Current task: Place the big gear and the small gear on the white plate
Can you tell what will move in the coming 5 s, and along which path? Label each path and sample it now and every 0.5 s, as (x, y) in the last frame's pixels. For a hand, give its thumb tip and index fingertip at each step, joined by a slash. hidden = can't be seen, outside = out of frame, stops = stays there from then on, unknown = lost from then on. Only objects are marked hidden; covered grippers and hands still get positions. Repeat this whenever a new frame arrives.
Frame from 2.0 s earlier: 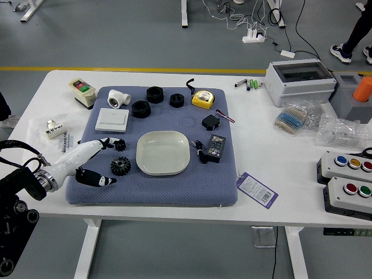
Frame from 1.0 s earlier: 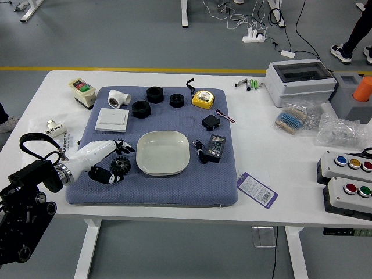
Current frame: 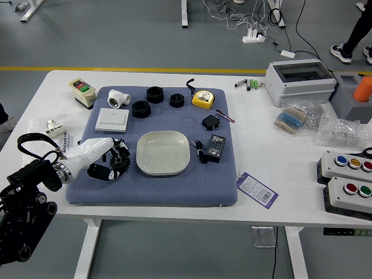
big black gear: (120, 162) (148, 142) (161, 145) (173, 155) stops
white and black robot hand: (119, 173)/(128, 154) (146, 156)/(157, 135) (159, 158)/(170, 138) (163, 160)/(168, 128) (147, 149)/(150, 117) (129, 153)/(136, 132) (124, 151)/(133, 135) (121, 152)/(130, 139) (118, 154)/(126, 142) (117, 154)/(124, 144) (126, 152)/(133, 143)

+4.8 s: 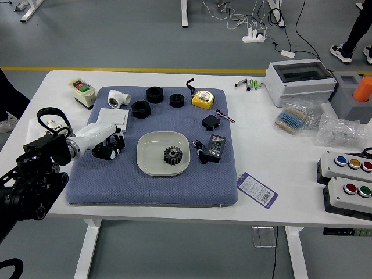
small black gear: (115, 146) (138, 143) (155, 141) (153, 144) stops
white and black robot hand: (117, 153)/(123, 145) (140, 150)/(147, 140) (156, 148)/(165, 135) (148, 156)/(162, 128) (138, 138)/(142, 100) (102, 133)/(106, 103) (69, 124)/(73, 104) (60, 110)/(68, 106) (58, 96)/(75, 100) (50, 88)/(74, 94) (42, 87)/(66, 91)

